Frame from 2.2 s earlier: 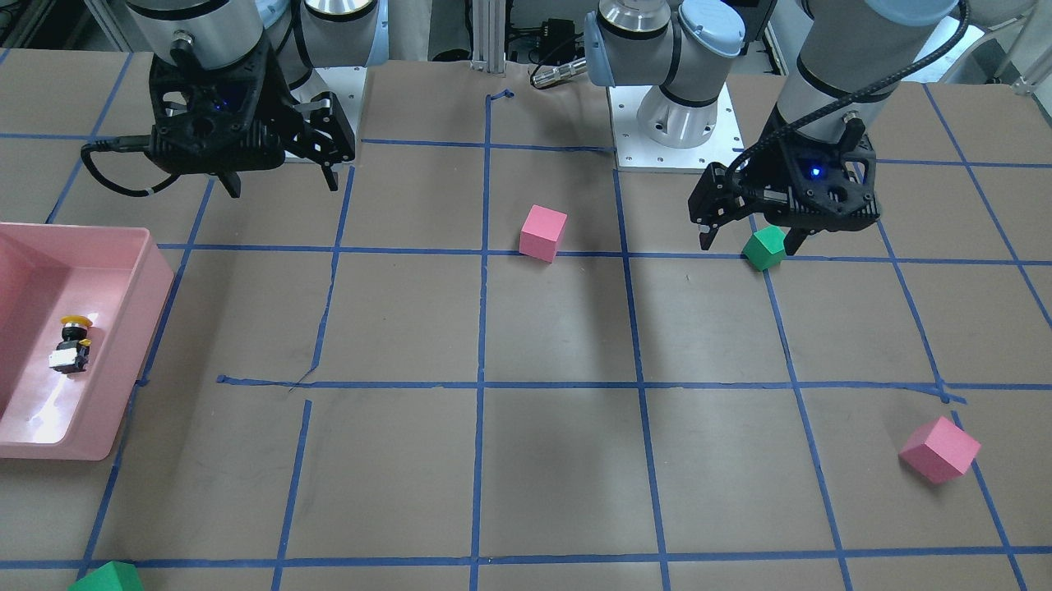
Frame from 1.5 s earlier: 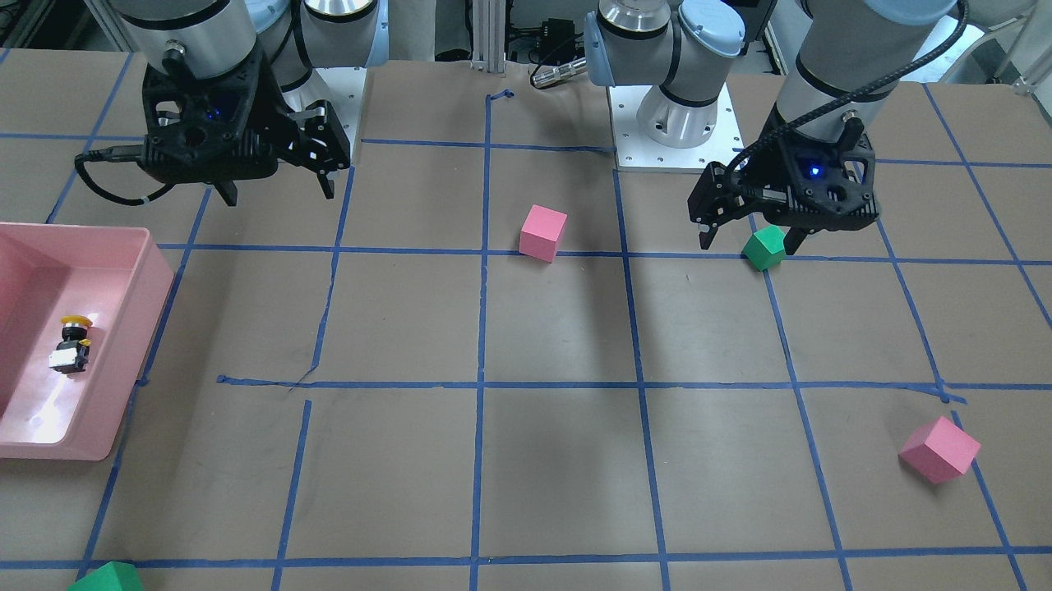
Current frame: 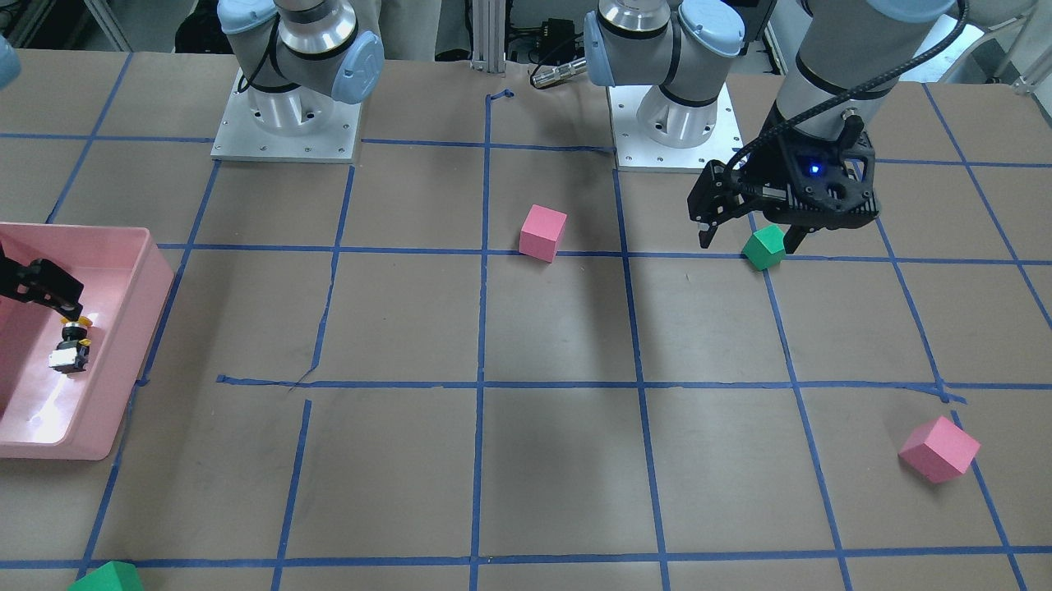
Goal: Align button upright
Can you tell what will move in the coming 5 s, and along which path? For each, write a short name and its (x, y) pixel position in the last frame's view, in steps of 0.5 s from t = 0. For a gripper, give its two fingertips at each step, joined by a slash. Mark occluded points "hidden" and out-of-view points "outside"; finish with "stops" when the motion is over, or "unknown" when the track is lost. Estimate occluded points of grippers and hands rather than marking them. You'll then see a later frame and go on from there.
robot's right gripper: (78, 313)/(2, 309) (76, 331)/(8, 325) (85, 338)/(19, 332) (92, 346)/(26, 345) (94, 352)/(26, 357) (103, 353)/(37, 364) (110, 351)/(46, 362) (103, 359)/(57, 366) (82, 363)/(53, 368) (36, 353)/(2, 358) (96, 355)/(58, 362)

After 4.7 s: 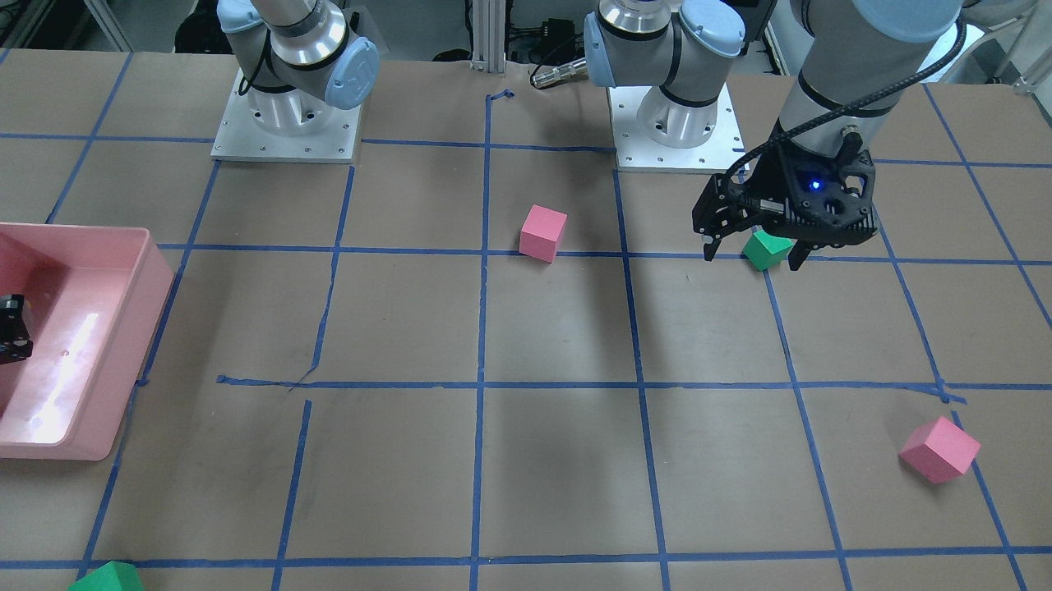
robot's left gripper: (787, 263)/(710, 255) (788, 263)/(710, 256) (789, 260)/(712, 253) (789, 256)/(711, 250) (788, 257)/(711, 251) (783, 258)/(705, 252) (784, 256)/(707, 250) (797, 257)/(720, 253) (772, 266)/(698, 265) (677, 311)/(608, 311) (608, 334)/(545, 336)
robot's right gripper: (27, 353)/outside (165, 357)/(128, 364) (402, 380)/(370, 384) (502, 384)/(474, 387) (508, 379)/(482, 382) (510, 374)/(484, 377) (513, 370)/(479, 374) (522, 369)/(466, 376) (400, 313)/(326, 323) (297, 179)/(207, 189) (285, 158)/(189, 166)

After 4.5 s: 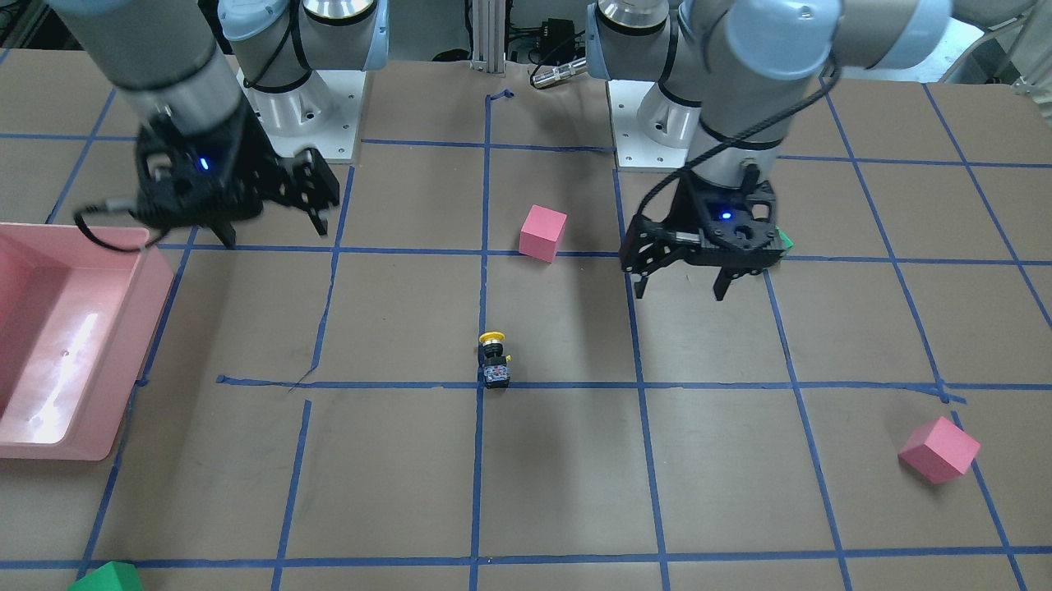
yellow-capped black push button: (493, 360) (493, 360) (493, 360) (495, 359) (503, 358) (506, 358) (501, 358) (497, 358) (487, 355) (475, 350) (473, 345)
robot's left gripper: (674, 312)/(605, 312) (606, 335)/(543, 337) (561, 356)/(504, 360) (537, 360)/(483, 365) (528, 361)/(484, 366) (521, 360)/(494, 363) (531, 349)/(478, 356) (511, 350)/(492, 353) (493, 343)/(474, 352) (472, 341)/(461, 357) (471, 333)/(464, 351)
robot's right gripper: (296, 176)/(204, 185) (285, 159)/(189, 166) (318, 187)/(225, 194) (319, 195)/(227, 202) (320, 196)/(228, 203) (322, 197)/(231, 204) stops

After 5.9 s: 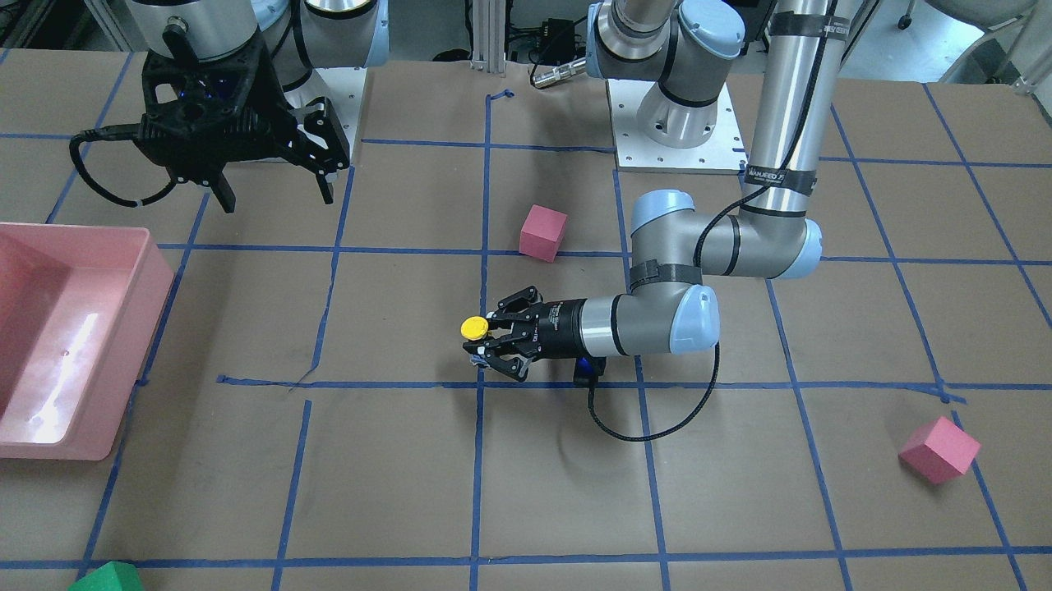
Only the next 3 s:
robot's left gripper: (472, 327)/(467, 346) (473, 323)/(468, 342) (477, 315)/(470, 345) (491, 305)/(477, 357) (536, 332)/(518, 383) (656, 357)/(616, 396) (789, 329)/(725, 352)

